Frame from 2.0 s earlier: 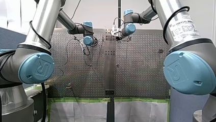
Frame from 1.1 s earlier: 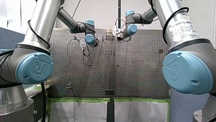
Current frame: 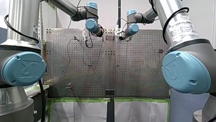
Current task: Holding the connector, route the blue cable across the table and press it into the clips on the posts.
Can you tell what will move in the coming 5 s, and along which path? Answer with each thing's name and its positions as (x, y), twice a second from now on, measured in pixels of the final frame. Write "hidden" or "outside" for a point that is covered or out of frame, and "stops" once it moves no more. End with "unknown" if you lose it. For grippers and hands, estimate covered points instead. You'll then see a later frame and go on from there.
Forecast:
robot's left gripper: (101, 33) (106, 34) (109, 35) (111, 33) (113, 38) (111, 39) (111, 39) (111, 38) (109, 40) (109, 42) (109, 47)
robot's right gripper: (120, 38) (120, 38) (120, 38) (120, 38) (120, 38) (120, 38) (120, 38) (120, 38) (119, 40) (119, 46) (121, 52)

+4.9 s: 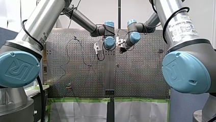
blue cable with connector: (84, 59) (85, 59) (86, 58) (87, 59) (88, 59) (89, 59) stops
robot's left gripper: (109, 46) (109, 50) (110, 57) (110, 66) (109, 68) (113, 69) (113, 66) (113, 67) (113, 66) (112, 64) (112, 67)
robot's right gripper: (121, 51) (123, 56) (125, 54) (126, 58) (127, 67) (130, 65) (131, 65) (132, 66) (133, 66) (135, 64) (136, 64)

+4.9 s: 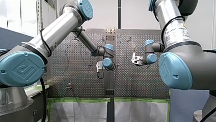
robot's left gripper: (112, 66) (114, 64) (120, 62) (124, 56) (126, 61) (127, 66) (127, 63) (126, 66) (126, 66) (126, 65) (125, 60)

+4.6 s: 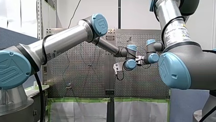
blue cable with connector: (90, 58) (91, 58) (91, 57) (92, 56) (93, 56) stops
robot's left gripper: (126, 65) (125, 58) (126, 52) (128, 48) (126, 44) (125, 43) (124, 42) (123, 41) (125, 42) (125, 45) (127, 44)
robot's right gripper: (137, 64) (137, 59) (137, 50) (138, 41) (137, 39) (137, 36) (137, 37) (137, 38) stops

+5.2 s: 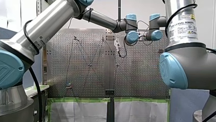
robot's left gripper: (128, 41) (129, 35) (124, 29) (123, 32) (122, 38) (113, 45) (105, 52) (102, 59) (102, 66) (101, 70) (101, 70)

